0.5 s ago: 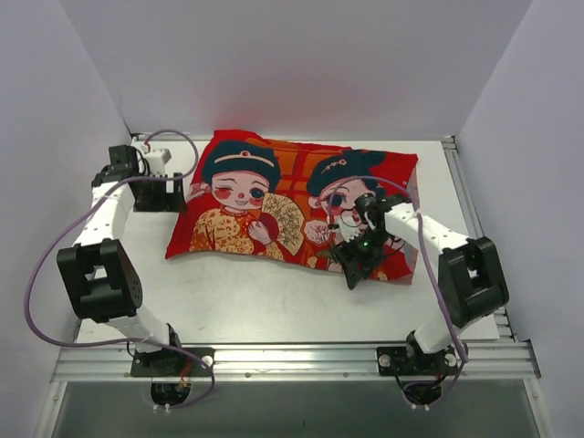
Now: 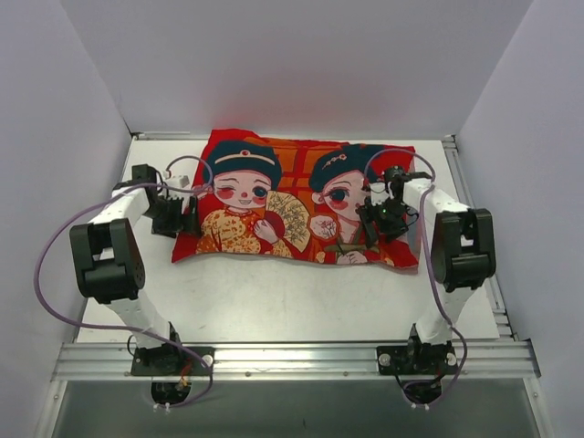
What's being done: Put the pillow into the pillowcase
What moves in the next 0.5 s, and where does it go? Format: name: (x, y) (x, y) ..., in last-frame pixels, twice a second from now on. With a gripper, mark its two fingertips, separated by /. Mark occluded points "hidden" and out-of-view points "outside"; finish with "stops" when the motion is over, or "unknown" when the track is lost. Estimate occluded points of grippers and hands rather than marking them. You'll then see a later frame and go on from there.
robot's left gripper: (178, 237)/(201, 235) (161, 221)/(189, 225)
robot's right gripper: (368, 247)/(386, 243) (395, 250)/(427, 247)

